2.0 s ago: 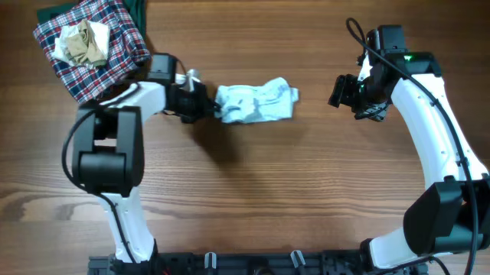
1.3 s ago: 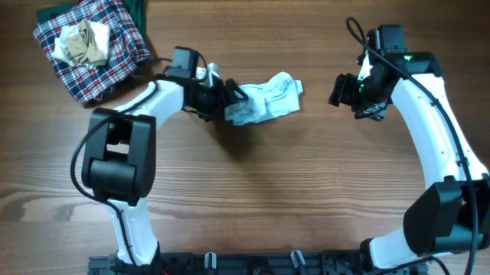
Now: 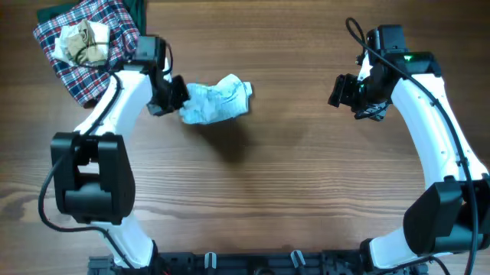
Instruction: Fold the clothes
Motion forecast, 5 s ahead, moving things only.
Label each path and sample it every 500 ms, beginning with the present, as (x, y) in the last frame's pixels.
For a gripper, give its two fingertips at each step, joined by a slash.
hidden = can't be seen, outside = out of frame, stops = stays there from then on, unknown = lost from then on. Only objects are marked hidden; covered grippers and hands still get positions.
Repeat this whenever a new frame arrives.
light blue striped garment: (216, 102) (226, 100) (234, 100) stops
robot's left gripper: (182, 105)/(182, 105) (220, 97)/(220, 97) (238, 92)/(249, 91) (205, 90)/(231, 84) (170, 90)/(186, 82) (210, 91)/(217, 89) (226, 99)/(232, 97) (226, 100)/(232, 98) (232, 107)/(238, 105) (235, 106)/(241, 104) (240, 103)/(247, 101)
robot's right gripper: (331, 101)/(357, 110) (331, 101)/(357, 110) (330, 102)/(356, 111) (310, 89)/(317, 92) (265, 99)/(265, 99) (262, 101)/(263, 101) (258, 99)/(258, 100) (250, 107)/(250, 107) (256, 102)/(257, 102) (241, 104)/(241, 104) (246, 103)/(246, 104)

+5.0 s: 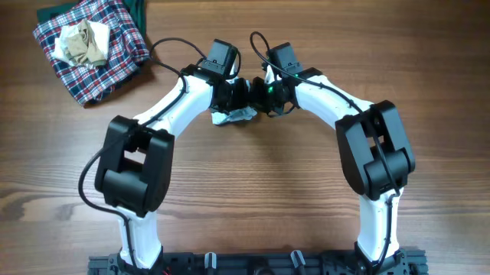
light blue striped garment: (233, 100) (232, 100) (231, 100) (230, 100) (230, 100) (232, 100) (233, 99) (242, 96) (247, 94) (243, 86) (190, 56)
robot's left gripper: (240, 103)/(247, 101) (218, 91)/(247, 86) (148, 102)/(177, 86) (145, 103)/(175, 85) (145, 103)/(175, 85) (173, 110)/(202, 92) (211, 112)/(237, 97) (225, 103)/(239, 95) (235, 101)/(236, 101) (232, 96)/(232, 96) (184, 54)/(184, 54)
robot's right gripper: (246, 103)/(246, 104) (255, 93)/(260, 95) (227, 74)/(227, 74) (228, 90)/(228, 91) (229, 94)/(229, 94) (248, 65)/(275, 72) (296, 66)/(323, 81) (295, 72)/(323, 84) (296, 75)/(324, 88) (295, 86)/(323, 98) (295, 88)/(323, 98)

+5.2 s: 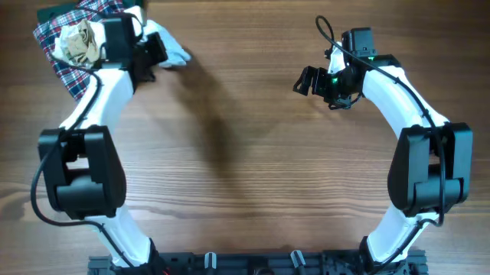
light blue striped garment: (163, 46) (151, 29) (116, 15) (106, 28) (98, 38) (96, 39) (94, 41) (95, 42) (97, 43) (86, 44) (90, 43)
robot's left gripper: (158, 44)/(158, 44) (146, 11)/(146, 11) (109, 9)/(109, 9) outside (89, 49)/(94, 47) (69, 64)/(77, 57) (49, 34)/(57, 30) (106, 23)/(107, 23) (91, 33)/(92, 32) (72, 46)/(75, 45) (81, 37)/(89, 34)
robot's right gripper: (295, 89)/(324, 99) (296, 92)/(324, 103) (296, 95)/(325, 105) (296, 97)/(325, 108) (296, 100)/(325, 112) stops

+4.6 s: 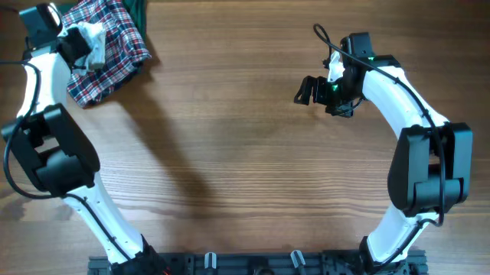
light blue striped garment: (83, 44) (92, 43) (99, 47) (99, 47) (95, 46) (94, 44) (87, 43) (89, 43) stops
robot's left gripper: (72, 45)/(76, 43) (79, 35)/(88, 31) (103, 41)/(109, 38) (114, 48)/(120, 46) (66, 34)/(71, 32) (81, 46)/(87, 43) (67, 43)/(78, 37) (87, 36)/(99, 30) (92, 45)/(113, 36) (44, 10)/outside (61, 39)/(101, 19)
robot's right gripper: (296, 100)/(325, 110) (296, 101)/(325, 111) (296, 101)/(325, 110) (296, 101)/(325, 110) (296, 101)/(325, 110) (296, 101)/(325, 110) (296, 102)/(325, 110) (296, 102)/(325, 110) (296, 102)/(325, 110) (311, 89)/(345, 96) (337, 111)/(377, 122)

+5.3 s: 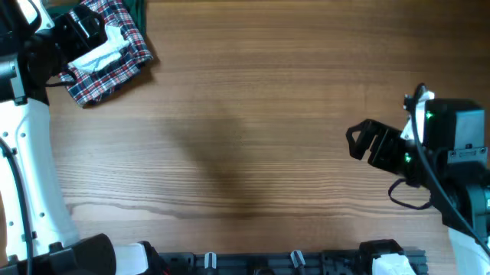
robot's left gripper: (62, 40)/(101, 20) (63, 40)/(102, 20) (63, 40)/(102, 20) (63, 40)/(102, 20) (63, 40)/(102, 20) (63, 40)/(102, 20) (63, 40)/(102, 20) (63, 41)/(102, 20) (112, 72)/(156, 68) (132, 135)/(172, 137) (136, 138)/(178, 146)
robot's right gripper: (350, 133)/(390, 150) (351, 123)/(383, 152) (350, 117)/(383, 129) (347, 134)/(379, 134) (361, 137)/(396, 142) stops

